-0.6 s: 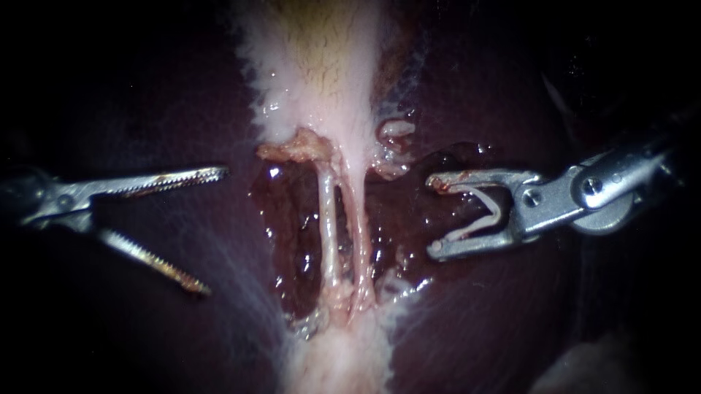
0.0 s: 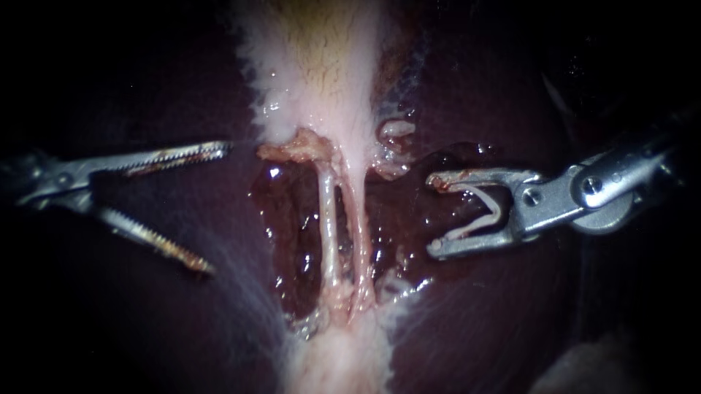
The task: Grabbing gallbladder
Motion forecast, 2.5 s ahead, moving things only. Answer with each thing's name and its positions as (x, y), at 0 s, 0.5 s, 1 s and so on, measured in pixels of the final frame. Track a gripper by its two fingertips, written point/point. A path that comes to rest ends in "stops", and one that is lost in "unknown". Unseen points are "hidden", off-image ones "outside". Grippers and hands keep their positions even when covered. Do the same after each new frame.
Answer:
gallbladder: (318, 72) (319, 72) (320, 72) (320, 71) (313, 67) (306, 63)
left gripper: (231, 147)/(212, 270) (257, 141)/(243, 232) (282, 135)/(274, 194) (300, 129)/(297, 160) (289, 121)/(286, 146) (278, 114)/(276, 132)

